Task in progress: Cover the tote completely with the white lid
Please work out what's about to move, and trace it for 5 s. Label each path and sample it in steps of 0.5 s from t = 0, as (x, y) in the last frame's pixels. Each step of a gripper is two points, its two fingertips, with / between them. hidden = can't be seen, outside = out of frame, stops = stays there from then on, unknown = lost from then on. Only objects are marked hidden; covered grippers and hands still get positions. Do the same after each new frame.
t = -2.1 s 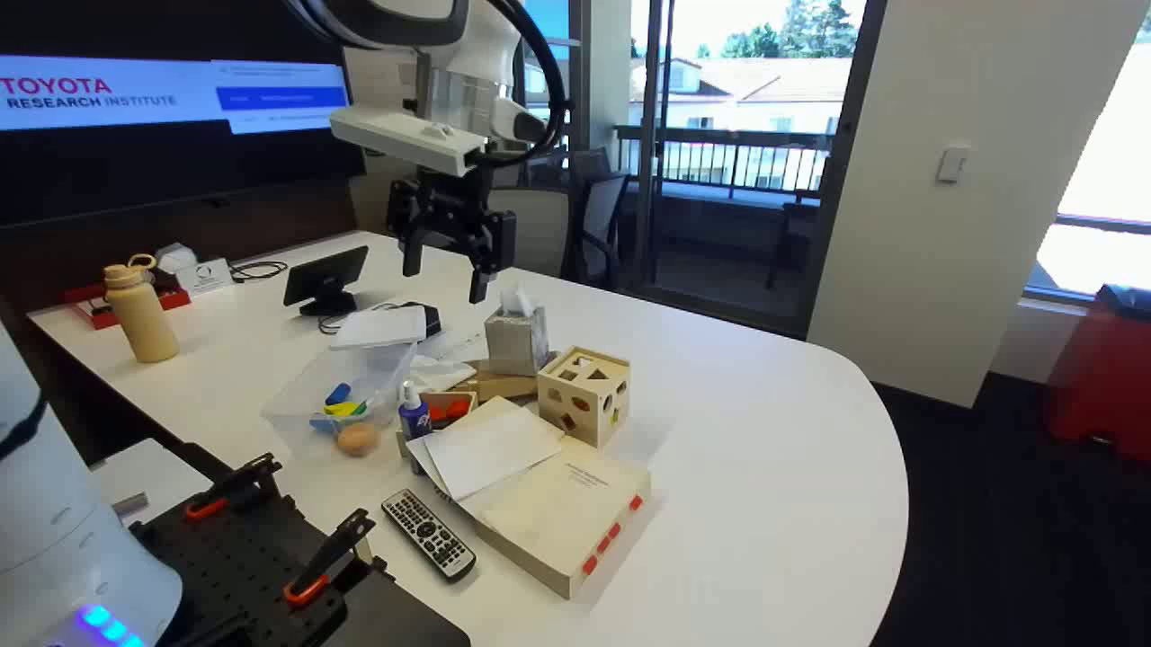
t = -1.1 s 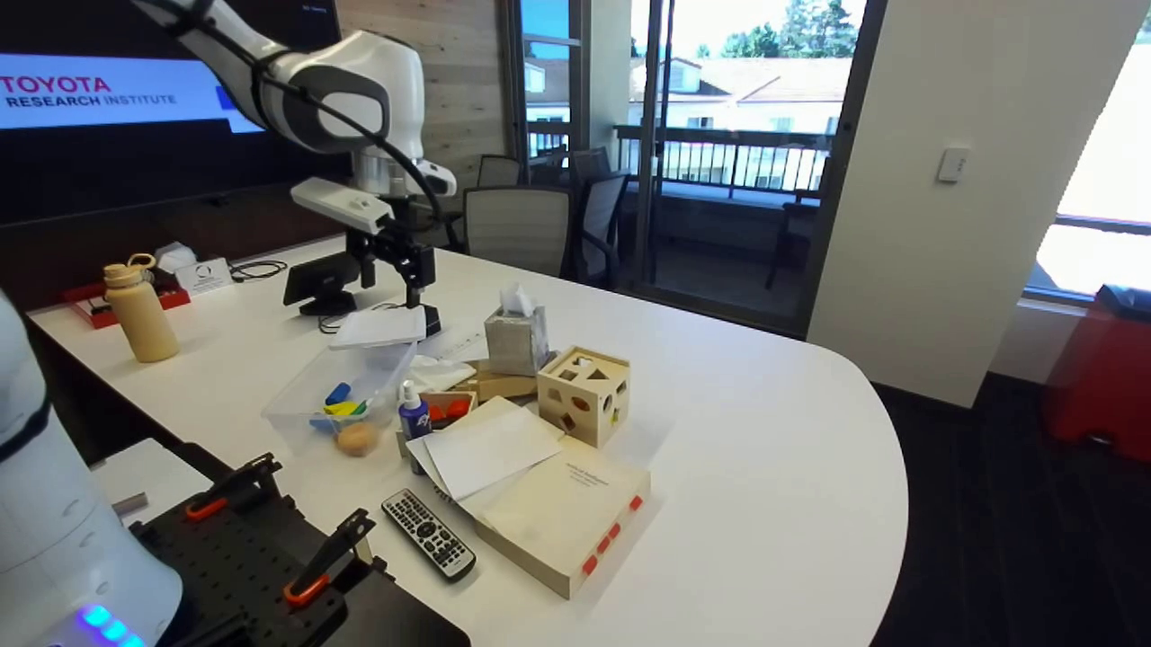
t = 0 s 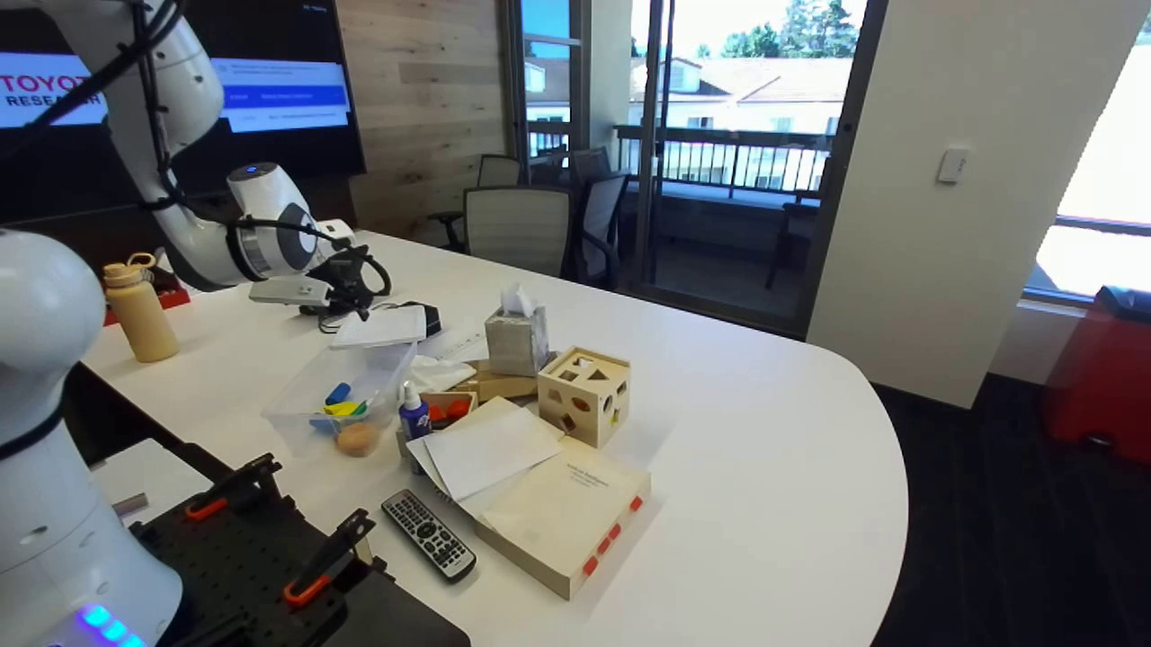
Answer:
gripper: (365, 315)/(326, 314) (372, 319)/(336, 318) (393, 320)/(359, 319) (401, 330)/(369, 331) (399, 337)/(368, 340) (388, 345)/(357, 348) (386, 347)/(354, 351) (394, 344)/(362, 348) (393, 358)/(361, 360) (383, 366)/(350, 366) (380, 366)/(347, 365)

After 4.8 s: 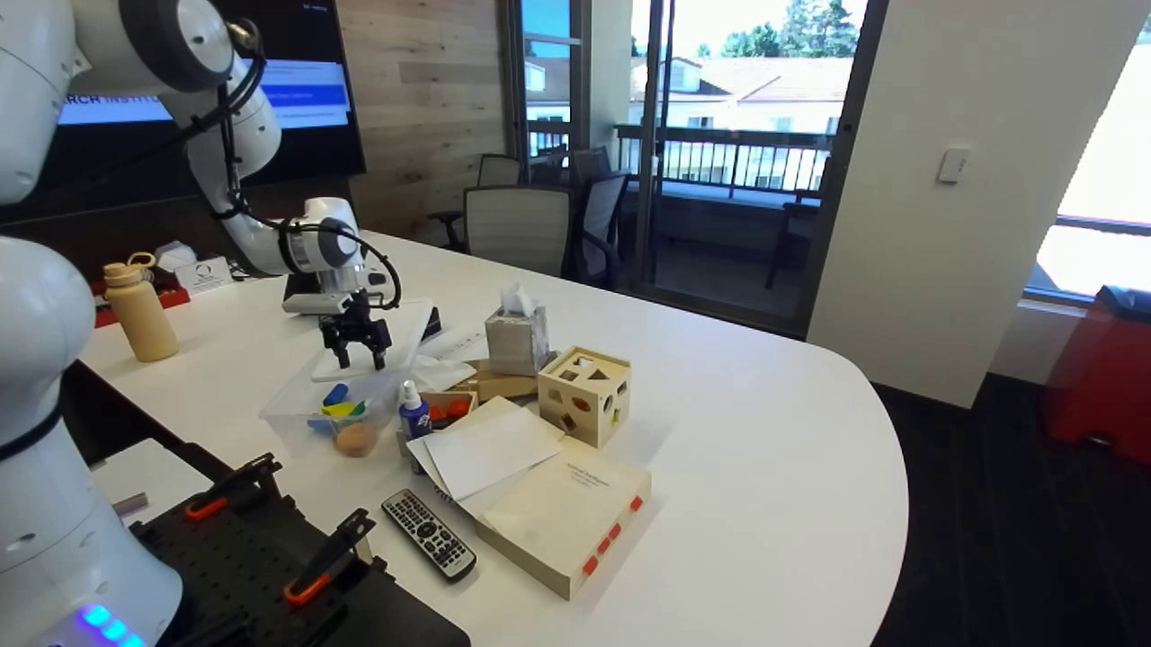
white lid: (372, 338) (372, 338) (372, 340) (369, 345) (367, 349) (364, 353) (359, 356) stops
gripper: (380, 367)/(347, 365) (380, 364)/(347, 362) (376, 370)/(343, 368) (369, 374)/(335, 373) (369, 379)/(335, 379) (366, 389)/(331, 389) (358, 397)/(322, 398) (356, 400)/(318, 401) (353, 404)/(315, 406) (361, 397)/(323, 397) (375, 379)/(338, 378)

